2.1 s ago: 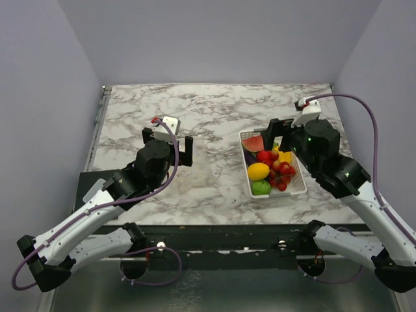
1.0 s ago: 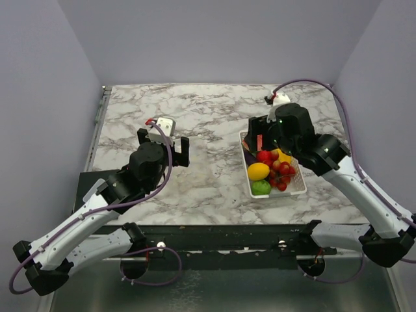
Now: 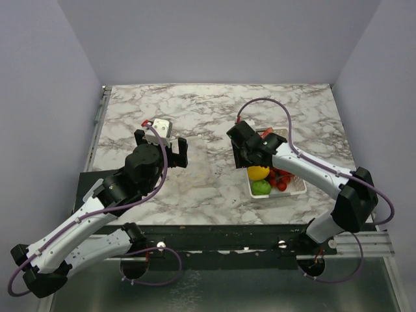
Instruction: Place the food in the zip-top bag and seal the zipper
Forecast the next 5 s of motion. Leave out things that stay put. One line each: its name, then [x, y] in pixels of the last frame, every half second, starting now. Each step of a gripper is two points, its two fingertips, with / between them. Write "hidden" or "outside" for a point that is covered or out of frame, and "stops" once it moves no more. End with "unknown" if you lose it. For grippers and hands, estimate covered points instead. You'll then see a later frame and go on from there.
white plastic produce basket: [272, 162] [272, 162] [272, 162] [273, 161] [276, 156] [278, 152] stops
yellow lemon: [258, 172] [258, 172] [258, 172] [259, 170] [263, 165] [266, 161] stops
round green fruit: [261, 187] [261, 187] [261, 187] [262, 185] [266, 180] [268, 176] stops
robot's left gripper: [160, 138]/[186, 144] [160, 138]/[186, 144] [161, 139]/[188, 144] [162, 139]/[188, 145] [163, 139]/[189, 145] [163, 139]/[189, 145] [157, 138]/[183, 142] [152, 137]/[179, 140] stops
robot's right gripper: [239, 163]/[249, 161] [242, 162]/[247, 161] [243, 160]/[246, 160] [245, 160]/[245, 159] [251, 153]/[252, 153] [246, 145]/[255, 143] [233, 137]/[248, 134] [208, 148]/[223, 144] [193, 149]/[208, 146] [188, 156]/[202, 153] [192, 160]/[196, 159]

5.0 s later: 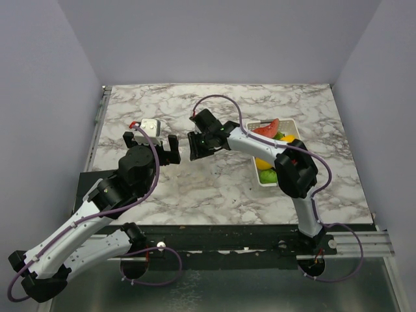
clear zip-top bag: [186, 164] [189, 164] [194, 163] [201, 161] [209, 159] [216, 164] [222, 171] [229, 184] [237, 191] [240, 193] [235, 193]
robot's left gripper: [149, 138]/[177, 140] [150, 138]/[177, 140] [148, 137]/[175, 138] [144, 136]/[171, 135] [142, 135]/[168, 133] [145, 131]/[170, 129] [164, 131]/[186, 132] [182, 148]/[198, 154] [191, 165]/[202, 173] [193, 169]/[201, 180] [195, 174]/[201, 185]
robot's right gripper: [191, 160]/[197, 158] [196, 163]/[196, 163] [202, 154]/[202, 154] [212, 156]/[212, 156] [224, 155]/[224, 155] [235, 157]/[235, 157] [243, 169]/[243, 169] [251, 180]/[251, 180] [258, 186]/[258, 186] [261, 189]/[261, 189] [256, 188]/[256, 188]

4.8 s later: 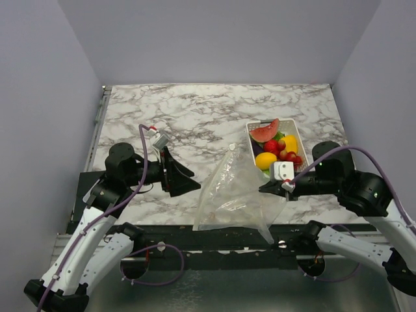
clear zip-top bag: [239, 194] [229, 190] [226, 188] [222, 185] [216, 181] [209, 165] [197, 150] [188, 144] stops
robot's left gripper: [195, 173]/[201, 184] [196, 176]/[201, 186] [199, 178]/[202, 185] [200, 180]/[202, 183] [201, 176]/[201, 176] [199, 165]/[199, 165] [186, 147]/[186, 147] [176, 142]/[176, 142] [182, 143]/[182, 143] [181, 143]/[181, 143] [179, 141]/[179, 141]
robot's right gripper: [258, 189]/[258, 189] [250, 182]/[250, 182] [247, 180]/[247, 180] [242, 177]/[242, 177] [243, 179]/[243, 174] [244, 169]/[247, 156] [230, 150]/[240, 138] [210, 140]/[222, 132] [192, 138]/[206, 131] [187, 139]/[201, 134] [192, 137]/[200, 134]

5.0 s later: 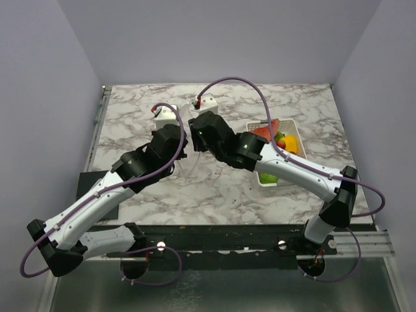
robot's left gripper: [178, 141]/[178, 141] [171, 139]/[171, 139] [167, 140]/[167, 140] [160, 140]/[160, 140] [162, 136]/[162, 136] [165, 133]/[165, 133] [166, 131]/[166, 131] [167, 132]/[167, 132] [169, 132]/[169, 132] [173, 140]/[173, 140] [172, 140]/[172, 140]
robot's right gripper: [193, 136]/[200, 134] [207, 137]/[207, 137] [221, 141]/[221, 141] [224, 142]/[224, 142] [222, 144]/[222, 144] [211, 143]/[215, 141] [200, 142]/[212, 139] [217, 135]/[232, 132] [246, 144]/[265, 141] [260, 155]/[282, 154] [260, 156]/[282, 158]

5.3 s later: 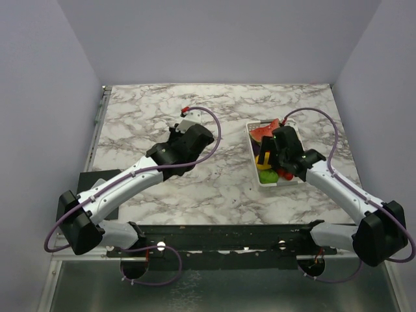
yellow lemon: [266, 161] [266, 160] [265, 152] [249, 143] [222, 137] [211, 136] hidden hidden hidden hidden hidden
robot's right gripper: [261, 157]/[282, 160] [263, 158]/[276, 160] [267, 151]/[277, 153] [258, 134]/[268, 135] [226, 134]/[235, 132] [204, 138]/[213, 135] [195, 144]/[207, 139] [196, 145]/[211, 139] [217, 138]/[234, 133] [242, 148]/[260, 145] [261, 167]/[275, 165]

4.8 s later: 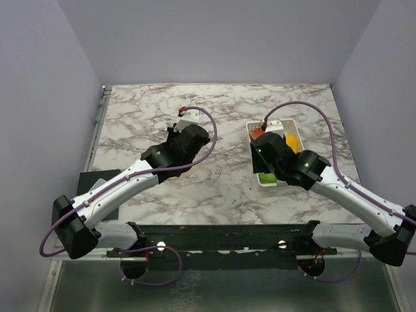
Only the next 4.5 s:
round green fruit: [268, 176] [268, 176] [268, 176] [268, 176] [268, 168] [268, 157] [252, 149] [228, 143] [209, 147] [197, 149]
robot's right gripper: [255, 161]/[271, 158] [268, 170]/[279, 169] [265, 171]/[279, 171] [262, 175]/[278, 175] [263, 175]/[274, 175] [267, 156]/[279, 157] [253, 145]/[263, 144] [228, 143]/[237, 140] [207, 147]/[215, 143] [197, 148]/[206, 144]

